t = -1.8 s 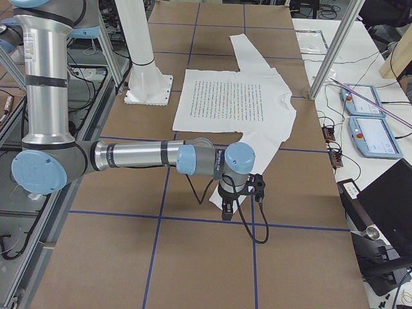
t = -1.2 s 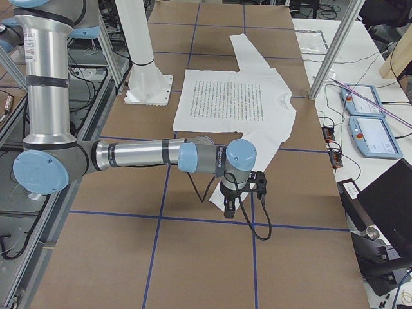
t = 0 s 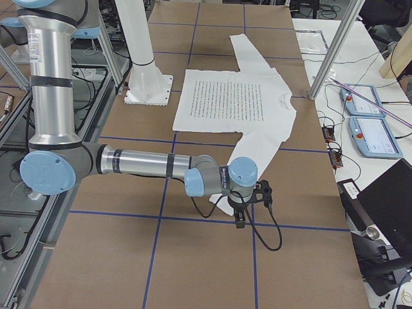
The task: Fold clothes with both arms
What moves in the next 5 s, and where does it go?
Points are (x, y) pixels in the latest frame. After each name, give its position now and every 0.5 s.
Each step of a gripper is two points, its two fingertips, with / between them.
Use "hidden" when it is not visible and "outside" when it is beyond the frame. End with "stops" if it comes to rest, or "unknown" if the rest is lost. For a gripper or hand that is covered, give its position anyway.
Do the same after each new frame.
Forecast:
robot's right gripper: (235, 201)/(238, 223) (233, 201)/(235, 221) (232, 197)/(234, 216) (230, 198)/(232, 217) (227, 201)/(230, 219) (227, 200)/(229, 218) (226, 203)/(227, 218) (227, 203)/(227, 208) (229, 197)/(230, 198) (238, 172)/(238, 173) (256, 119)/(256, 119)

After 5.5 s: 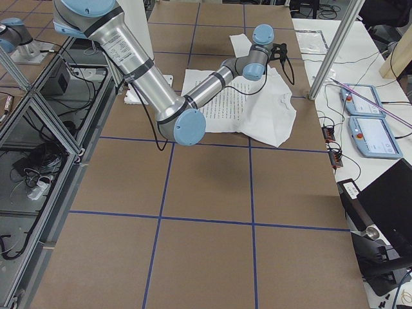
robot's left gripper: outside/(246, 0) outside/(246, 1) outside/(246, 1) outside outside (248, 3)/(247, 9) (241, 18)/(242, 23) (239, 26)/(240, 31) (240, 30)/(240, 35) stops
robot's right gripper: (263, 69)/(263, 70) (254, 59)/(254, 60) (256, 69)/(256, 69) (256, 63)/(257, 67) (256, 54)/(257, 66) (256, 63)/(256, 75) (258, 77)/(256, 89) (261, 102)/(263, 115) (260, 118)/(264, 133) stops

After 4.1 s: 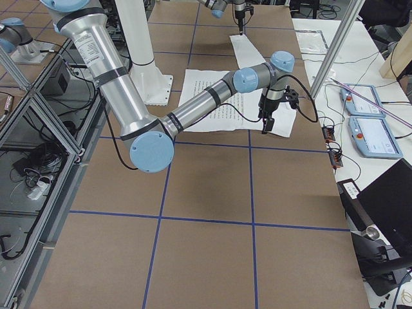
robot's left gripper: (240, 31)/(240, 36) (240, 32)/(240, 37) (240, 32)/(240, 38) (240, 33)/(240, 38) (240, 33)/(240, 38) (240, 34)/(240, 38) (240, 35)/(240, 38) (240, 36)/(240, 38) (241, 36)/(241, 37) (243, 35)/(243, 36) (252, 43)/(252, 43)
robot's right gripper: (260, 118)/(264, 133) (259, 118)/(263, 133) (259, 117)/(263, 132) (259, 117)/(263, 132) (259, 117)/(263, 132) (259, 117)/(263, 132) (260, 117)/(263, 132) (260, 117)/(264, 132) (260, 117)/(264, 132) (259, 120)/(262, 135) (251, 130)/(254, 145)

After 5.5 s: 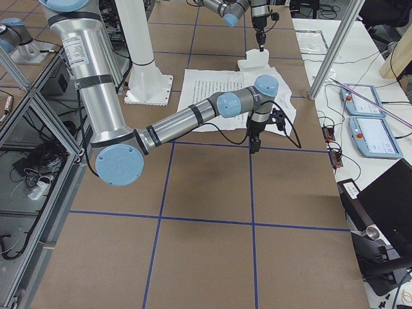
robot's left gripper: (261, 52)/(261, 53) (262, 52)/(263, 52) (252, 60)/(253, 60) (255, 79)/(255, 79) (244, 93)/(244, 93) (239, 99)/(239, 100) (239, 97)/(241, 99) (235, 91)/(237, 94) (228, 69)/(227, 73) (224, 50)/(221, 54) (223, 48)/(220, 53)
robot's right gripper: (249, 136)/(252, 152) (249, 137)/(251, 153) (249, 136)/(251, 152) (250, 136)/(252, 152) (250, 137)/(252, 153) (249, 137)/(251, 153) (249, 136)/(251, 152) (246, 129)/(246, 145) (226, 124)/(225, 139) (202, 119)/(199, 132) (186, 118)/(182, 130)

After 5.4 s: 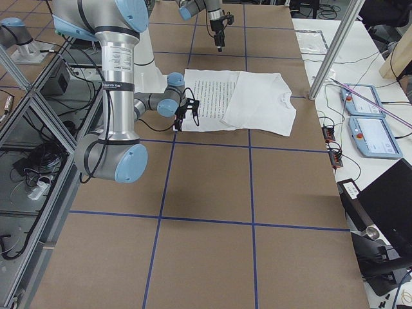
robot's left gripper: (223, 48)/(220, 53) (223, 48)/(220, 53) (223, 48)/(220, 53) (223, 48)/(220, 53) (223, 48)/(220, 53) (223, 48)/(221, 53) (222, 50)/(220, 55) (209, 54)/(209, 60) (190, 64)/(191, 70) (186, 67)/(187, 74) (186, 67)/(187, 74)
robot's right gripper: (183, 120)/(180, 132) (182, 122)/(178, 133) (179, 122)/(175, 134) (178, 124)/(175, 133) (178, 125)/(175, 132) (177, 125)/(176, 128) (177, 121)/(177, 122) (183, 113)/(183, 113) (187, 108)/(187, 109) stops

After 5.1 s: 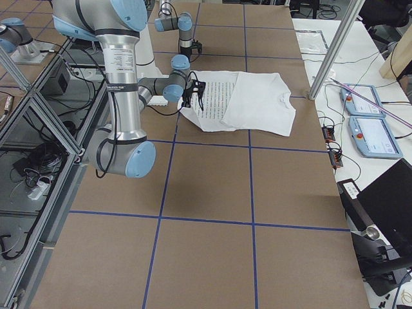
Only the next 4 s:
white long-sleeve printed shirt: (236, 102) (236, 102) (236, 102) (236, 102) (234, 101) (227, 98) (220, 95) (219, 93) (225, 95)
robot's left gripper: (186, 67)/(187, 74) (186, 69)/(186, 75) (185, 71)/(186, 75) (185, 74)/(185, 74) (185, 68)/(185, 68) (181, 57)/(182, 57) (166, 46)/(166, 47) (171, 45)/(171, 45) (197, 43)/(197, 43)
robot's right gripper: (189, 107)/(189, 107) (190, 107)/(189, 107) (190, 107)/(190, 108) (191, 108)/(191, 108) (190, 104)/(190, 104) (176, 93)/(176, 94) (160, 85)/(160, 85) (172, 87)/(172, 88) (199, 92)/(199, 92)

